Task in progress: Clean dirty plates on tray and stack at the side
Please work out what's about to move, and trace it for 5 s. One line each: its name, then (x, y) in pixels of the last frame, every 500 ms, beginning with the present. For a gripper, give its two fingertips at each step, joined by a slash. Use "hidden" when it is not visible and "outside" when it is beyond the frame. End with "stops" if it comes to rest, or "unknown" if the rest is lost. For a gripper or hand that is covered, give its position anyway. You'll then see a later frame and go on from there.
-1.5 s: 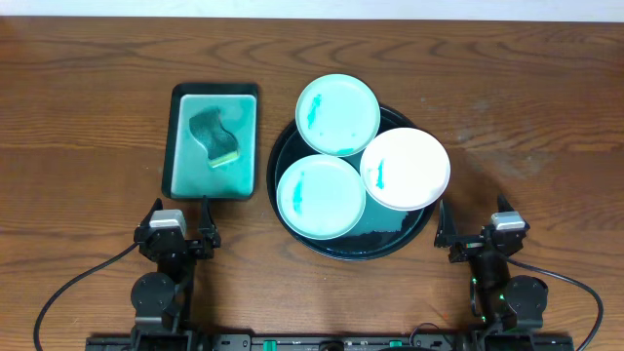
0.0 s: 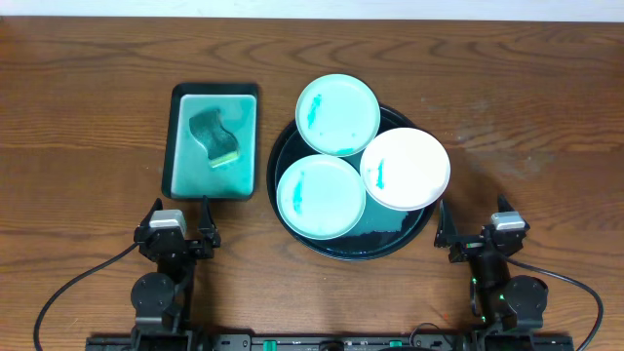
robot's left gripper: (162, 201)/(204, 198) (143, 181)/(193, 184) (147, 114)/(195, 113) (175, 110)/(213, 102) (195, 147)/(235, 128) (203, 155)/(236, 138) (205, 161)/(237, 146) (217, 154)/(219, 153) (190, 146)/(225, 132) (182, 131)/(215, 119) (201, 124)/(203, 123)

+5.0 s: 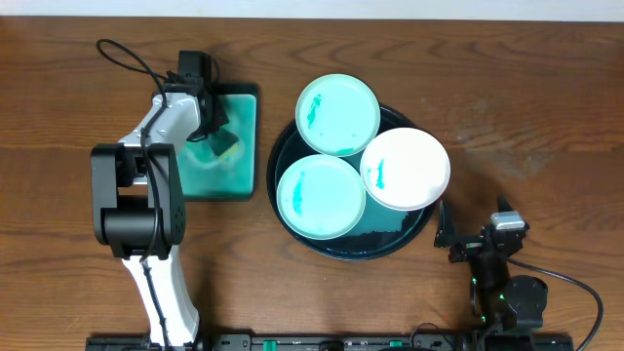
green and yellow sponge: (216, 134) (216, 137) (216, 141) (202, 115) (205, 123) (204, 118) (231, 127) (286, 164) (318, 187) stops
robot's left gripper: (201, 124)/(203, 123) (193, 146)/(226, 132) (213, 142)/(216, 141) (196, 104)/(199, 102) (202, 123)/(205, 122) (191, 90)/(194, 89) (208, 139)/(211, 138) (268, 139)/(271, 138) (314, 191)/(327, 189) (304, 169)/(337, 165) (217, 144)/(253, 130)

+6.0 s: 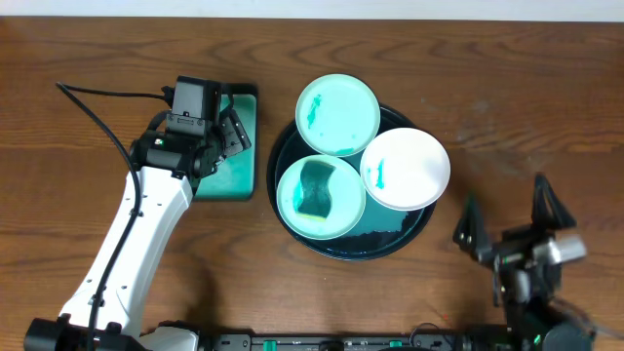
robot's left gripper: (199, 145)/(235, 130) (199, 145)/(235, 130) (199, 145)/(235, 130) (199, 145)/(235, 130) (203, 145)/(237, 131) (239, 154)/(265, 147) (286, 175)/(311, 173) (299, 184)/(322, 185) (307, 191)/(329, 193) (294, 188)/(322, 191) (298, 183)/(329, 186)
robot's right gripper: (469, 187)/(533, 171) (404, 139)/(438, 115) (343, 208)/(376, 207) (341, 211)/(375, 209) (341, 203)/(370, 199) (358, 191)/(364, 190) stops

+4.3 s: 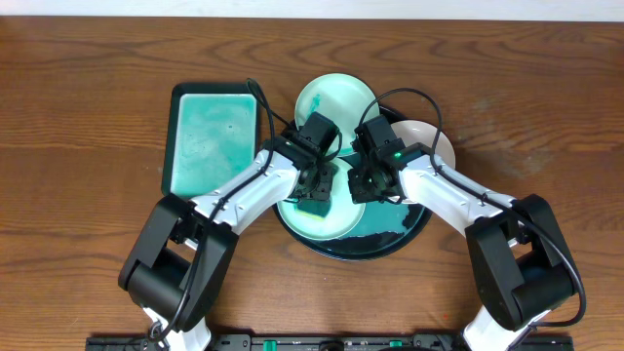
green and yellow sponge: (316, 191) (316, 191) (316, 191) (315, 191) (313, 191) (308, 188) (296, 183) (301, 184) (302, 194) (300, 186) (308, 185)
robot's left gripper: (302, 188)/(323, 190) (297, 179)/(328, 183) (304, 187)/(331, 190) (311, 193)/(325, 194) (317, 189)/(320, 188) (307, 189)/(310, 189) (280, 179)/(283, 179) (310, 178)/(313, 178) (301, 194)/(305, 194) (279, 185)/(282, 185) (324, 184)/(327, 184)

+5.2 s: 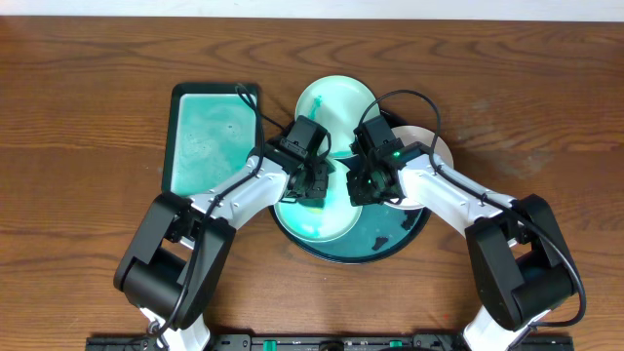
green and yellow sponge: (311, 188) (306, 186) (301, 183) (296, 180) hidden hidden hidden hidden (184, 155) stops
mint green plate: (318, 199) (318, 197) (318, 195) (318, 193) (324, 185) (331, 178) (336, 162) (340, 140) (343, 123) (345, 123) (342, 136)
robot's left gripper: (310, 186)/(313, 186) (283, 180)/(286, 180) (291, 201)/(294, 201) (298, 172)/(301, 172) (313, 152)/(315, 152) (217, 142)/(221, 142) (163, 147)/(166, 146) (173, 146)/(176, 144) stops
robot's right gripper: (360, 194)/(360, 194) (360, 195)/(360, 195) (360, 195)/(360, 195) (361, 196)/(361, 196) (362, 195)/(362, 195) (372, 174)/(372, 174) (375, 122)/(375, 122) (348, 104)/(348, 104) (341, 98)/(341, 98) stops

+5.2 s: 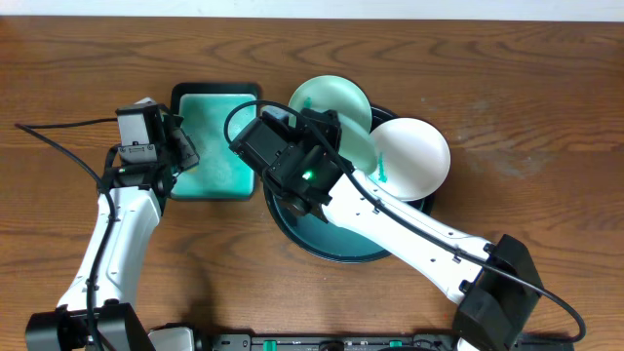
green and yellow sponge: (184, 155) (185, 155) (186, 156) (186, 156) (186, 156) (186, 156) (187, 153) (200, 147) (212, 148) stops
mint green plate: (339, 144) (365, 114) (390, 84) (445, 73) (508, 94) (509, 113) (500, 116) stops
robot's left gripper: (173, 146)/(176, 145) (175, 148)/(178, 146) (175, 148)/(178, 146) (175, 148)/(178, 146) (175, 148)/(178, 146) (175, 148)/(178, 146) (174, 142)/(177, 141) (188, 138)/(190, 136) (207, 141)/(210, 139) stops
robot's right gripper: (333, 114)/(333, 114) (338, 105)/(338, 105) (375, 71)/(375, 71) (526, 55)/(526, 55) (552, 118)/(552, 118) (546, 126)/(553, 133) (517, 82)/(545, 93) (391, 87)/(432, 78) (352, 80)/(383, 66) (351, 102)/(371, 93) (353, 107)/(368, 100)

